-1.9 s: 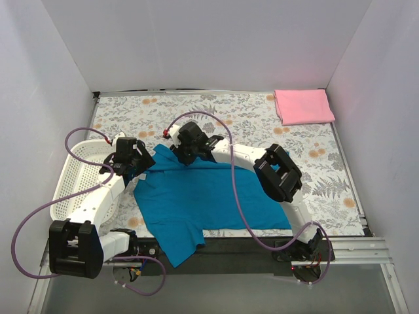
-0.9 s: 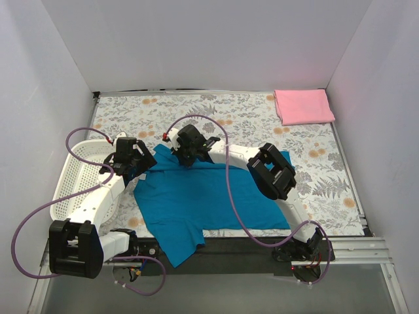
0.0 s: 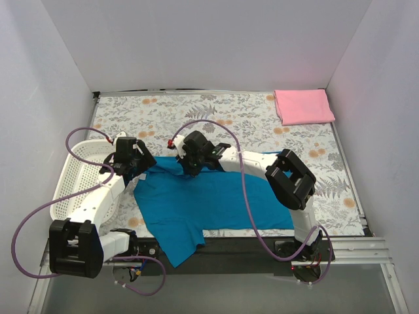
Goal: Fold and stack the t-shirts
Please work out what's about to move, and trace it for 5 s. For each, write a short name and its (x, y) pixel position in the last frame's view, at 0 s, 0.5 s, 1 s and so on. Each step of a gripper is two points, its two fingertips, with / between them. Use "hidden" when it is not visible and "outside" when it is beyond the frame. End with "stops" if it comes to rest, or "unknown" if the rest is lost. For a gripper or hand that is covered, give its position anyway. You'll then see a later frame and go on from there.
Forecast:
robot's left gripper: (140, 169)/(154, 160) (148, 159)/(162, 151) (156, 157)/(168, 150) (160, 157)/(168, 152) (160, 158)/(167, 154) (162, 158)/(164, 157) (161, 157)/(163, 156) (161, 157)/(162, 156) (154, 154)/(155, 153) (154, 183)/(155, 181) (158, 198)/(159, 197)
robot's right gripper: (185, 172)/(185, 172) (193, 155)/(193, 155) (192, 153)/(192, 153) (192, 153)/(192, 152) (191, 154)/(192, 152) (188, 158)/(191, 154) (188, 161)/(191, 157) (192, 158)/(192, 158) (192, 162)/(192, 162) (192, 183)/(192, 183) (198, 190)/(198, 190)

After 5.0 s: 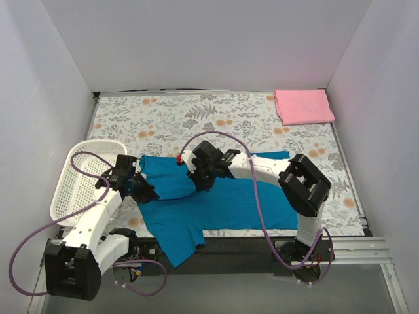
robot's left gripper: (158, 197)/(159, 196) (152, 205)/(160, 197) (148, 172)/(155, 165) (151, 165)/(155, 162) (145, 163)/(150, 158) (147, 161)/(160, 151) (160, 153)/(174, 146) (161, 153)/(175, 146) (162, 153)/(176, 146) (162, 153)/(176, 146) (159, 157)/(173, 149)
robot's right gripper: (197, 190)/(197, 190) (201, 195)/(203, 190) (243, 162)/(250, 158) (271, 150)/(278, 151) (279, 149)/(285, 150) (245, 145)/(251, 144) (214, 158)/(220, 155) (215, 163)/(220, 160) (216, 167)/(222, 165) (220, 179)/(225, 176) (234, 170)/(241, 168)

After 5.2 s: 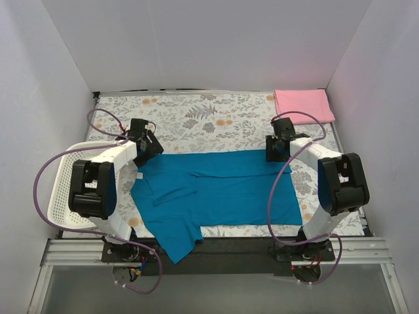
teal t-shirt: (213, 194) (216, 177) (218, 167) stops
robot's left gripper: (146, 162)/(160, 153) (149, 153)/(163, 144) (153, 141)/(167, 131) (147, 170)/(160, 162) (149, 188)/(157, 183) (150, 195)/(158, 190) (154, 192)/(156, 191) (154, 192)/(156, 191) (154, 192)/(156, 191) (154, 192)/(156, 191) (156, 185)/(157, 184)
robot's right gripper: (268, 160)/(276, 160) (275, 146)/(282, 147) (276, 135)/(283, 136) (266, 162)/(273, 161) (265, 184)/(272, 183) (266, 185)/(273, 184) (270, 186)/(282, 186) (291, 187)/(300, 190) (298, 191)/(306, 195) (301, 192)/(301, 192) (301, 177)/(301, 177)

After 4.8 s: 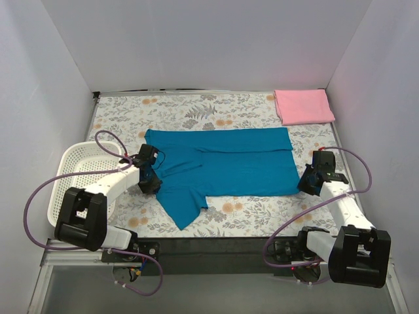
teal t-shirt: (218, 167) (218, 165) (214, 155) (214, 153) (212, 153) (212, 153) (213, 152) (214, 151) stops
robot's left gripper: (155, 192)/(157, 191) (155, 173)/(157, 172) (151, 160)/(152, 159) (151, 159)/(153, 158) (151, 160)/(152, 159) (142, 159)/(153, 152) (162, 188)/(172, 184) (168, 194)/(169, 193) (168, 152)/(169, 151) (172, 133)/(173, 133) (169, 131)/(178, 128)
robot's right gripper: (301, 189)/(301, 189) (299, 174)/(299, 174) (302, 158)/(302, 158) (298, 152)/(298, 152) (293, 152)/(293, 152) (285, 144)/(296, 146) (260, 170)/(271, 170) (255, 177)/(266, 176) (249, 178)/(259, 177) (245, 175)/(254, 173) (252, 168)/(261, 167)

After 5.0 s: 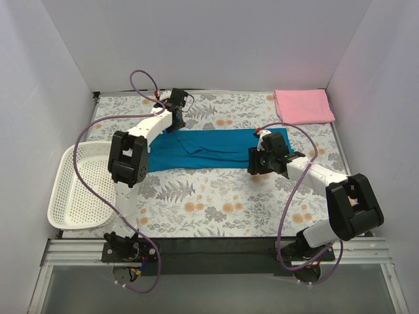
teal t-shirt: (215, 149) (215, 149) (215, 149) (217, 155) (215, 167) stops
robot's left gripper: (171, 131)/(177, 128) (147, 149)/(159, 140) (148, 160)/(151, 157) (146, 173)/(150, 170) (145, 186)/(153, 179) (148, 177)/(161, 168) (147, 177)/(164, 166) stops
robot's right gripper: (249, 170)/(258, 168) (278, 161)/(286, 164) (279, 157)/(284, 160) (290, 168)/(293, 172) (280, 165)/(286, 168) (255, 168)/(265, 173) (241, 170)/(250, 176) (238, 170)/(246, 176) (236, 163)/(244, 169) (240, 148)/(250, 153) (260, 147)/(271, 151)

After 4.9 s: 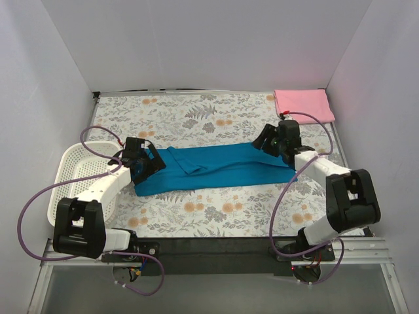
robot's left gripper: (146, 178)/(164, 167) (147, 178)/(164, 167) (147, 179)/(164, 168) (147, 180)/(164, 169) (149, 172)/(162, 163) (160, 147)/(168, 142) (164, 147)/(169, 144) (169, 146)/(170, 146) (168, 148)/(169, 147) (168, 148)/(169, 147) (165, 142)/(166, 141)
robot's right gripper: (253, 143)/(263, 147) (276, 163)/(287, 170) (281, 163)/(291, 170) (280, 148)/(289, 155) (255, 146)/(262, 147) (206, 155)/(209, 153) (195, 162)/(197, 159) (184, 165)/(187, 161) (182, 171)/(185, 166) (186, 171)/(188, 168) (190, 163)/(190, 163)

